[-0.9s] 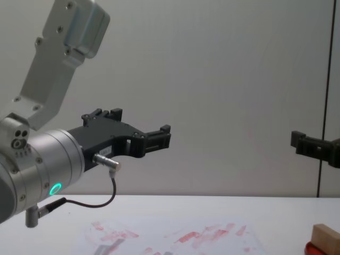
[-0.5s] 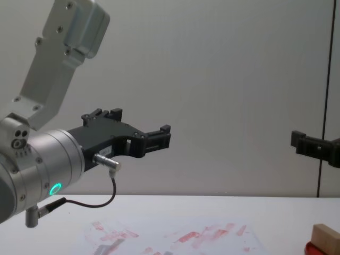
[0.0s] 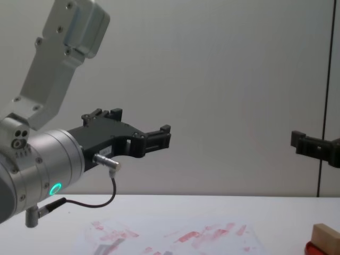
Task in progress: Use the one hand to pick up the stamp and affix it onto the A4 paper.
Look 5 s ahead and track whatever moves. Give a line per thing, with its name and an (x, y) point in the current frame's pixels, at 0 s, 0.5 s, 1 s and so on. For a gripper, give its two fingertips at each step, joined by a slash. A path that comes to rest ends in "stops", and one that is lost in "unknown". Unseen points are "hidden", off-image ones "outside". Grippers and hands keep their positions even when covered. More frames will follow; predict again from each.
wooden stamp: (328, 242) (328, 242) (328, 242) (328, 242) (328, 242) (328, 242) (328, 242) (327, 241) (306, 215) (267, 206) (232, 209)
right gripper: (295, 139)/(339, 127) (297, 139)/(339, 128) (326, 162)/(339, 150) (332, 185)/(339, 173) (321, 208)/(339, 196) (310, 231)/(339, 219) (308, 241)/(337, 232) (313, 242)/(331, 236) (295, 214)/(311, 210) (257, 206)/(273, 202) (224, 210)/(239, 205)

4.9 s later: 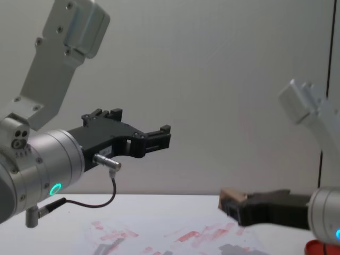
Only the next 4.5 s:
wooden stamp: (233, 204) (230, 227) (227, 249) (229, 239) (250, 168) (296, 168) (319, 186) (326, 209) (329, 222) (329, 242)
right gripper: (224, 205)/(240, 201) (221, 229)/(237, 224) (218, 252)/(234, 248) (221, 240)/(237, 235) (242, 167)/(257, 165) (287, 166)/(302, 164) (310, 186)/(325, 183) (316, 209)/(331, 206) (318, 223)/(333, 218) (312, 228)/(338, 220)

